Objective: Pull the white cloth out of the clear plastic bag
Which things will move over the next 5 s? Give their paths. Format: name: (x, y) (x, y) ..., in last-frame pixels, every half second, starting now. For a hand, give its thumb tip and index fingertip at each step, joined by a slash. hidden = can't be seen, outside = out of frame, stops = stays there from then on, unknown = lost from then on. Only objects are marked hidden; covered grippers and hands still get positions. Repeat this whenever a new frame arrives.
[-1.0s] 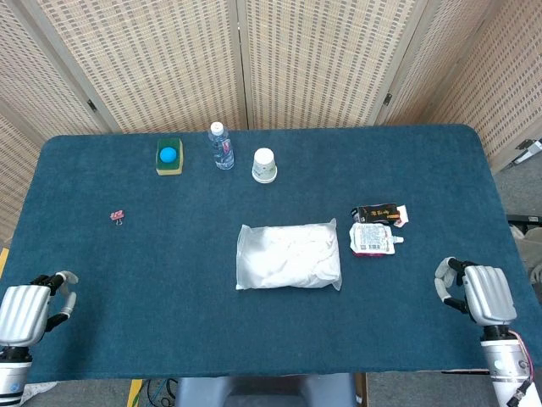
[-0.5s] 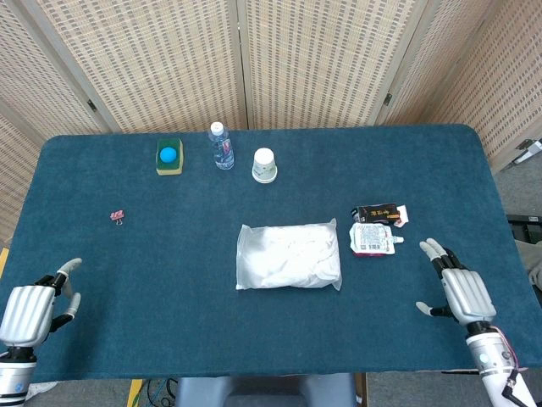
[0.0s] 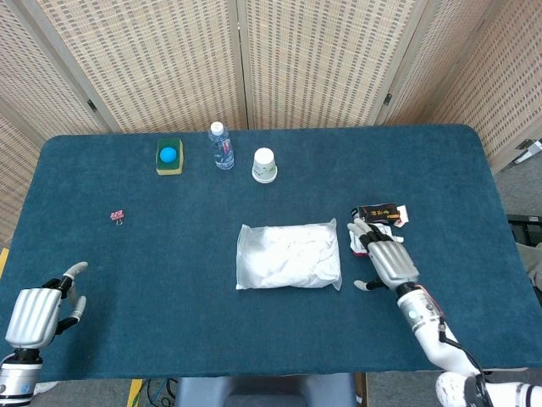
white cloth: (290, 256) (288, 256) (281, 253) (269, 240) (264, 222) (247, 232) (238, 235) (236, 237) (235, 240) (239, 239) (246, 248)
clear plastic bag: (289, 256) (288, 256) (281, 253) (270, 239) (264, 221) (247, 232) (239, 235) (237, 237) (237, 239) (248, 238) (261, 246)
left robot hand: (84, 298)/(86, 264) (82, 299)/(85, 266) (84, 298)/(87, 265) (95, 291)/(97, 260) (134, 263)/(131, 228) (171, 254)/(168, 218) (190, 271)/(192, 221) (193, 275)/(195, 223) (194, 276)/(194, 231) (190, 267)/(186, 240) (186, 266)/(181, 255)
right robot hand: (356, 283)/(349, 226) (325, 284)/(313, 231) (313, 278)/(301, 233) (305, 259)/(296, 227) (305, 252)/(294, 212) (291, 258)/(277, 218) (281, 257)/(267, 218) (278, 257)/(263, 219) (277, 258)/(262, 221) (287, 258)/(273, 221) (305, 255)/(292, 215)

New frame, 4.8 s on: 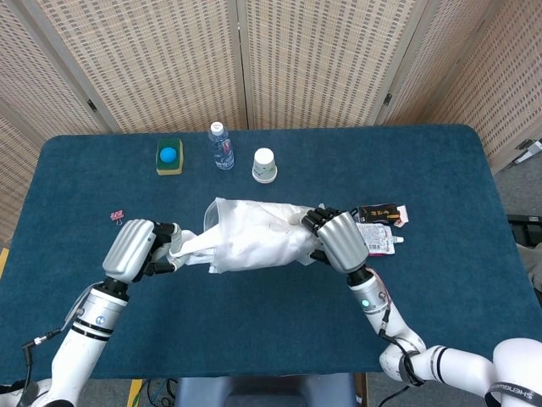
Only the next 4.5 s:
white cloth: (246, 238) (246, 264) (238, 277) (237, 278) (236, 279) (239, 272) (238, 267) (233, 267) (228, 272) (226, 276)
clear plastic bag: (264, 235) (257, 262) (242, 276) (241, 277) (244, 277) (266, 269) (320, 257) (361, 251) (365, 256) (373, 267)
left robot hand: (181, 260)/(175, 250) (193, 275)/(189, 262) (202, 290)/(199, 276) (200, 291)/(195, 277) (195, 291)/(190, 276) (177, 280)/(170, 269) (164, 272)/(155, 264) (161, 273)/(154, 248) (147, 278)/(142, 219) (97, 278)/(88, 221)
right robot hand: (302, 256)/(290, 220) (311, 254)/(296, 207) (314, 269)/(298, 227) (296, 283)/(285, 250) (289, 286)/(280, 259) (313, 277)/(304, 253) (365, 262)/(358, 237) (404, 251)/(399, 213) (413, 251)/(414, 190) (445, 249)/(453, 186)

